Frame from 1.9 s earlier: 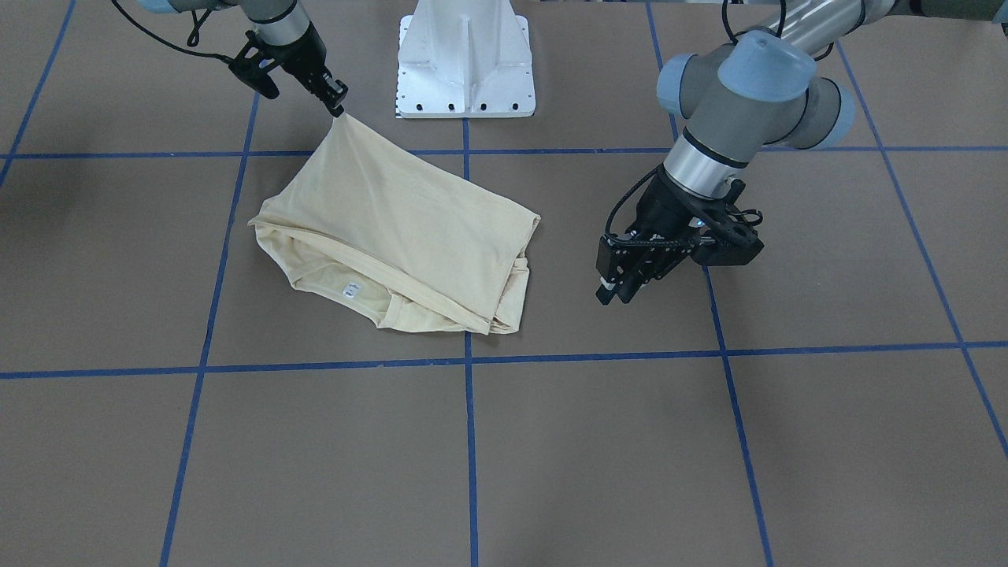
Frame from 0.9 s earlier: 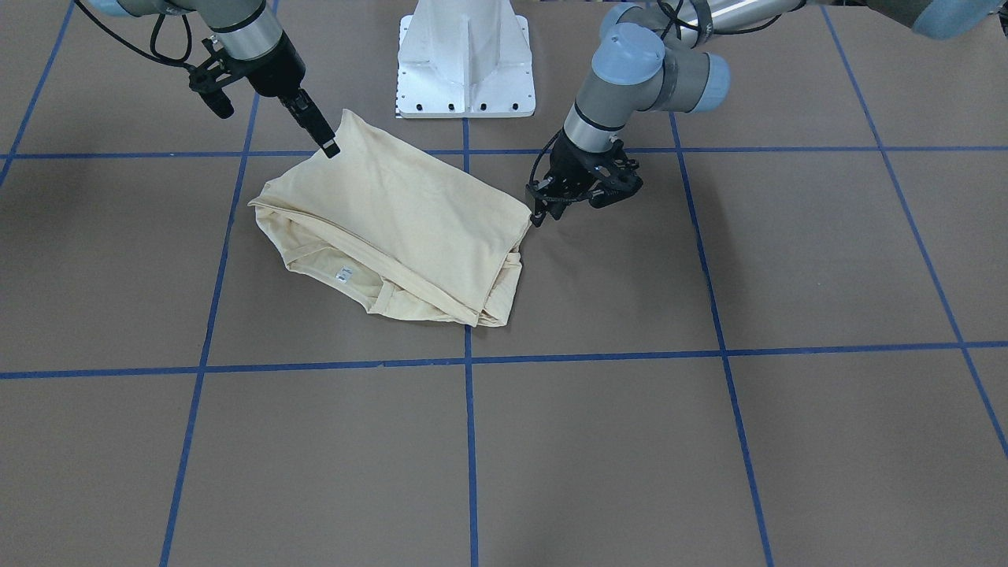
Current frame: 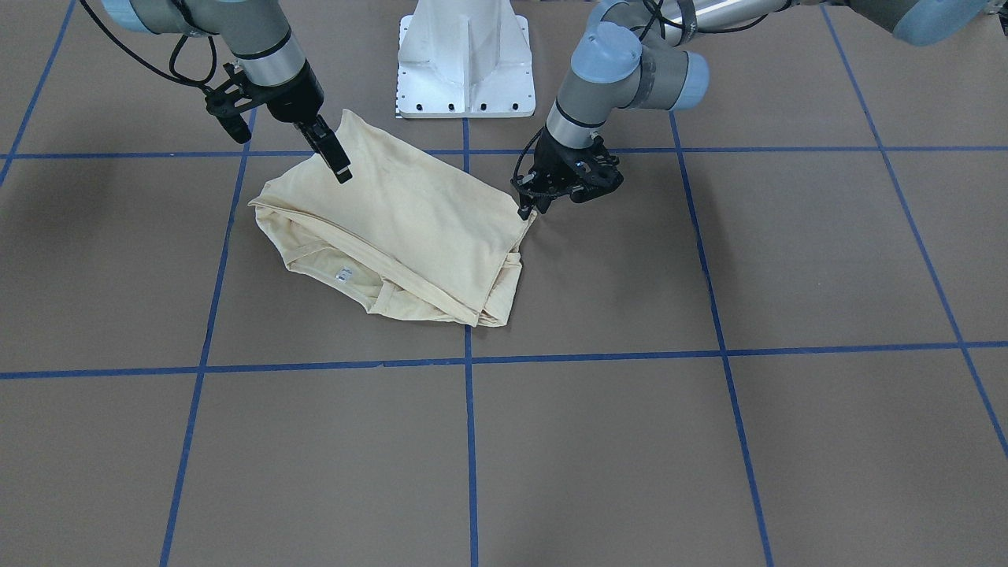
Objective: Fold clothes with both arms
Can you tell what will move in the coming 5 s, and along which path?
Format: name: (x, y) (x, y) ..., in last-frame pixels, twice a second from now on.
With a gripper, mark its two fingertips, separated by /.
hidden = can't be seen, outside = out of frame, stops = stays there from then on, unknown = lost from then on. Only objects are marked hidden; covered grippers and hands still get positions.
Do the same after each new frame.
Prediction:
cream T-shirt: (394, 230) (394, 230) (413, 250) (442, 281) (450, 290) stops
robot's left gripper: (540, 216)/(523, 223) (536, 220)/(530, 223) (549, 247)/(548, 248) (546, 354)/(545, 355) (546, 391)/(536, 394) (570, 361)/(549, 365) (574, 357)/(552, 362) (574, 357)/(552, 361) (573, 356)/(552, 360) stops
robot's right gripper: (347, 180)/(322, 150) (348, 180)/(323, 150) (349, 179)/(324, 149) (358, 184)/(333, 154) (397, 191)/(370, 162) (418, 171)/(387, 146) (414, 180)/(383, 157) (408, 190)/(378, 167) (407, 192)/(379, 170) (401, 188)/(390, 179) (397, 182)/(396, 181)

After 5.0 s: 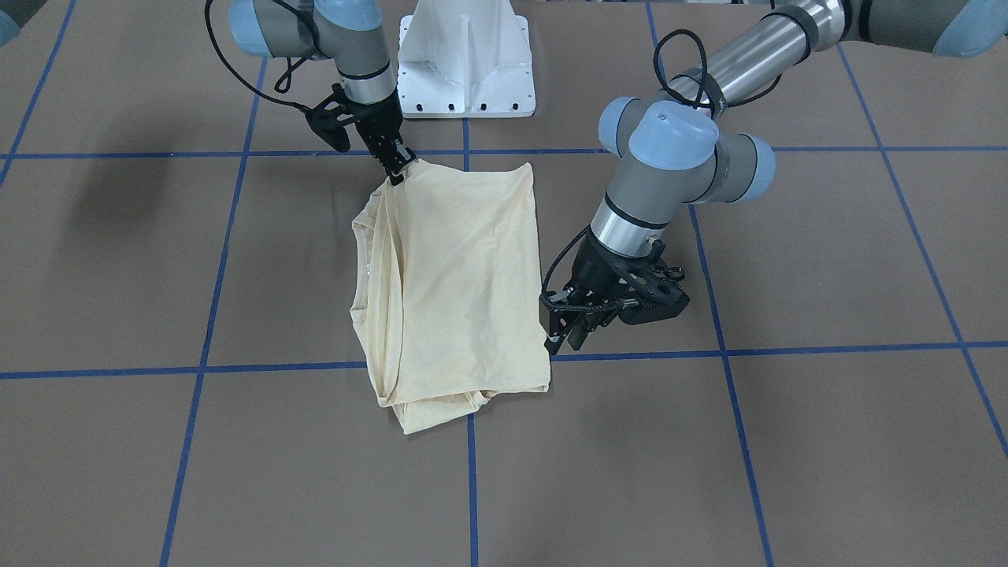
cream T-shirt: (452, 290) (447, 283) (443, 277) (441, 274) (441, 274) (441, 274) (441, 274) (441, 274) (441, 274) (441, 271) (439, 240)
robot's left gripper: (571, 348)/(549, 352) (574, 316)/(553, 319) (553, 218)/(536, 221) (529, 177)/(514, 182) (515, 159)/(500, 164) (512, 154)/(497, 158) (510, 149)/(496, 153) (508, 150)/(497, 154) (500, 150)/(500, 150) (499, 132)/(498, 132) (500, 93)/(500, 93)
robot's right gripper: (397, 182)/(396, 181) (386, 174)/(385, 174) (375, 162)/(374, 161) (374, 159)/(373, 158) (374, 159)/(373, 158) (374, 159)/(373, 158) (374, 160)/(373, 159) (374, 160)/(373, 159) (373, 160)/(373, 159) (370, 158)/(369, 157) (361, 130)/(360, 129)

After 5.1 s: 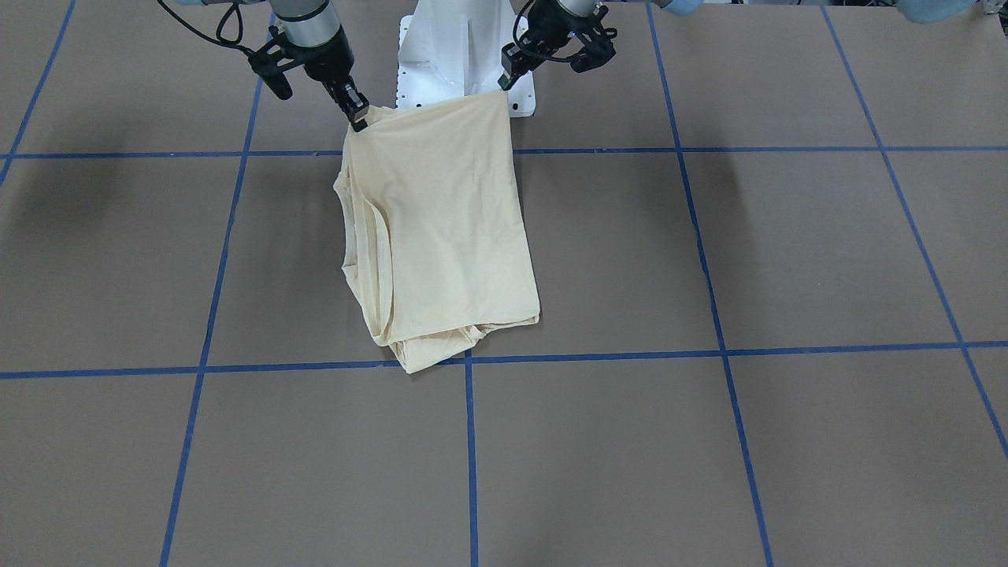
cream T-shirt: (438, 232) (440, 254) (443, 276) (444, 291) (445, 305) (442, 307) stops
robot's left gripper: (499, 85)/(499, 85) (510, 121)/(510, 121) (533, 212)/(533, 212) (541, 265)/(541, 265) (552, 308)/(551, 308) (580, 336)/(567, 340) (601, 348)/(584, 352) (672, 347)/(653, 347) (845, 329)/(822, 324) outside/(1005, 295) outside
robot's right gripper: (363, 122)/(362, 121) (360, 157)/(360, 156) (358, 235)/(358, 234) (368, 300)/(367, 299) (379, 352)/(377, 350) (395, 429)/(377, 400) (318, 477)/(287, 428) (170, 473)/(135, 432) outside outside outside

